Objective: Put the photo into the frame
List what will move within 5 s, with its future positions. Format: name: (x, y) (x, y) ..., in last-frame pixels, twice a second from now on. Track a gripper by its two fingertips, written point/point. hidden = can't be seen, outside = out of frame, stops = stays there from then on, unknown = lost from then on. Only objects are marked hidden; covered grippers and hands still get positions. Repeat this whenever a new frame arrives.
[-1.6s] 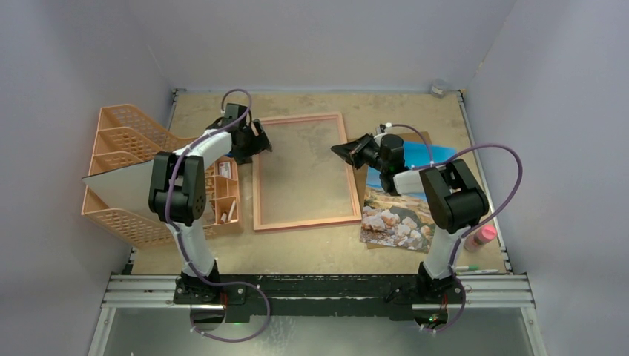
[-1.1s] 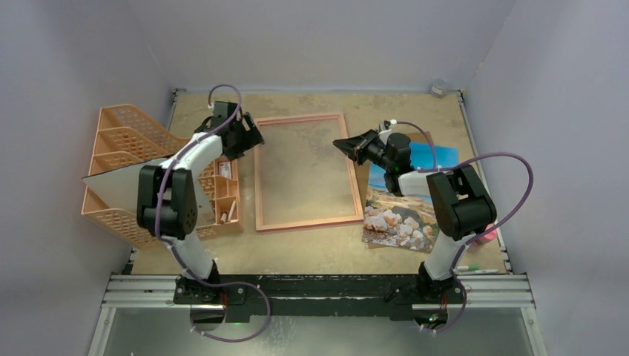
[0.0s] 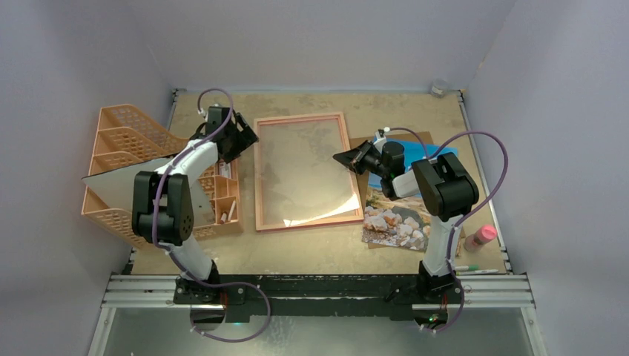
robot's left gripper: (239, 154)/(257, 140) (245, 160)/(261, 148) (253, 163)/(266, 153) (253, 163)/(269, 150) (247, 151)/(264, 136) (243, 149)/(261, 134) (243, 149)/(260, 134) (242, 149)/(260, 134) (243, 151)/(260, 135) (243, 152)/(261, 136) (244, 162)/(262, 147)

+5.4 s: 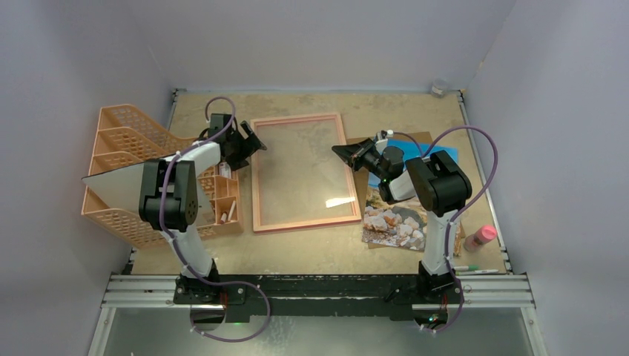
robot's right gripper: (332, 147)/(332, 147) (332, 148)/(332, 148) (329, 157)/(333, 164) (328, 160)/(328, 160) (328, 158)/(328, 158) (327, 155)/(327, 155) (326, 153)/(326, 153) (324, 154)/(331, 158) (324, 151)/(339, 158) (321, 152)/(336, 158) (325, 149)/(347, 153)

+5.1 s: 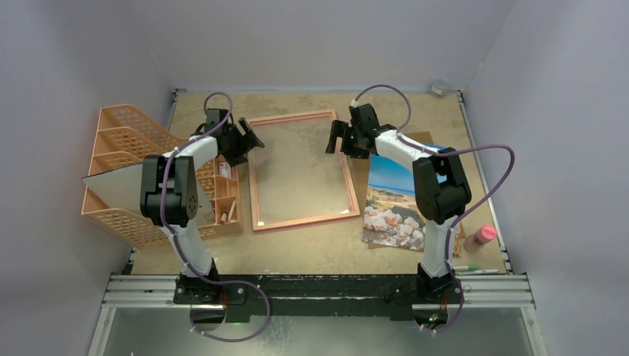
beach photo: (413, 194) (413, 194) (413, 194) (414, 194) (414, 194) (414, 194) (414, 194) (415, 194) (413, 193) (403, 190) (381, 186)
robot's left gripper: (246, 159)/(263, 145) (250, 159)/(267, 146) (241, 147)/(259, 135) (243, 132)/(264, 122) (263, 162)/(283, 156) (251, 168)/(274, 162) (250, 174)/(272, 167) (251, 176)/(273, 168) (258, 177)/(279, 169) (274, 183)/(293, 177) (311, 194)/(330, 196)
robot's right gripper: (328, 152)/(350, 156) (327, 160)/(349, 164) (334, 157)/(357, 161) (366, 160)/(392, 166) (366, 204)/(393, 208) (356, 236)/(380, 233) (367, 232)/(381, 228) (368, 231)/(371, 230) (359, 224)/(359, 224) (347, 194)/(347, 194) (325, 168)/(325, 168)

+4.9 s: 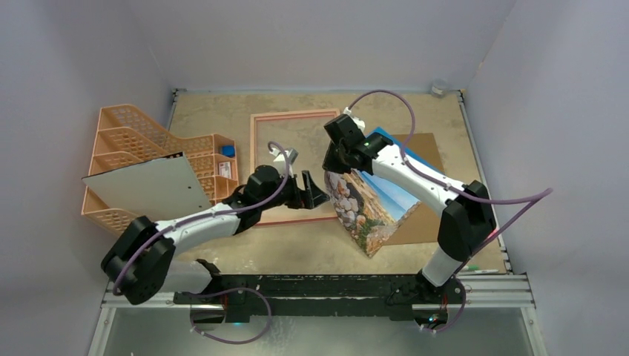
beach photo: (381, 186) (375, 185) (375, 182) (372, 173) (361, 144) (358, 150) (356, 157) (354, 154) (349, 143) (330, 128) (310, 112)
robot's left gripper: (310, 194)/(328, 196) (321, 187)/(336, 187) (329, 188)/(331, 188) (328, 173)/(330, 174) (329, 160)/(331, 161) (328, 162)/(329, 163) (323, 161)/(324, 162) (323, 161)/(324, 162) (312, 149)/(331, 170) (259, 145)/(293, 154) (240, 122)/(274, 114)
robot's right gripper: (326, 167)/(326, 167) (321, 163)/(321, 163) (322, 153)/(333, 161) (364, 126)/(382, 144) (379, 112)/(396, 131) (379, 98)/(395, 117) (372, 101)/(388, 119) (378, 112)/(382, 116) (383, 100)/(383, 100) (363, 76)/(363, 76) (322, 78)/(322, 78)

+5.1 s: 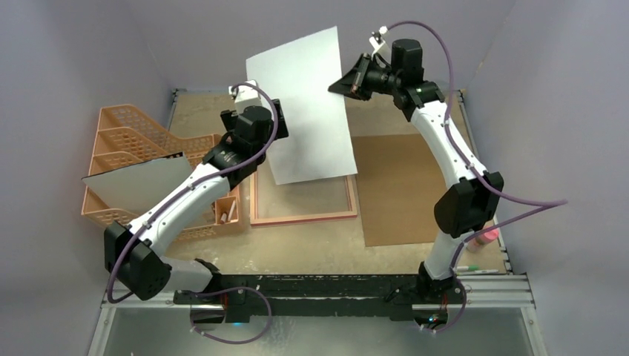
beach photo: (305, 108) (310, 153) (309, 162) (301, 163) stops
robot's left gripper: (245, 125)/(278, 118) (252, 133)/(282, 126) (259, 133)/(289, 126) (264, 134)/(294, 128) (265, 135)/(295, 129) (267, 136)/(296, 130) (285, 141)/(312, 138) (339, 174)/(362, 175) (356, 177)/(381, 172) (351, 175)/(376, 170) (352, 175)/(377, 169)
robot's right gripper: (331, 88)/(331, 88) (340, 143)/(340, 143) (337, 143)/(337, 143) (325, 144)/(325, 144) (324, 144)/(331, 148) (337, 140)/(349, 145) (368, 146)/(387, 153) (402, 171)/(426, 186) (424, 146)/(443, 163) stops

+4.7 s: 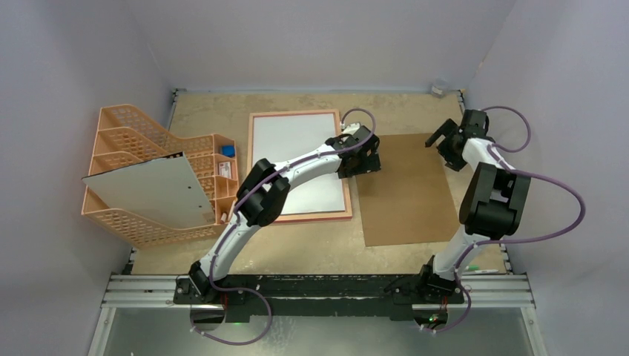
brown backing board: (402, 188) (403, 188) (405, 187) (408, 184) (398, 182) (374, 183) (367, 189) (367, 190) (367, 190) (370, 187) (377, 181)
robot's left gripper: (351, 175)/(375, 169) (355, 175)/(379, 169) (357, 175)/(380, 168) (363, 172)/(381, 168) (357, 162)/(375, 159) (329, 162)/(347, 158) (321, 171)/(339, 166) (314, 179)/(332, 173) (318, 185)/(335, 178) (328, 180)/(336, 175) (343, 160)/(344, 160)
robot's right gripper: (428, 146)/(446, 163) (428, 152)/(447, 168) (426, 153)/(443, 169) (429, 150)/(445, 166) (420, 155)/(435, 170) (396, 157)/(412, 170) (390, 158)/(405, 171) (391, 162)/(407, 175) (390, 162)/(407, 175) (393, 162)/(409, 174) (399, 169)/(417, 181)

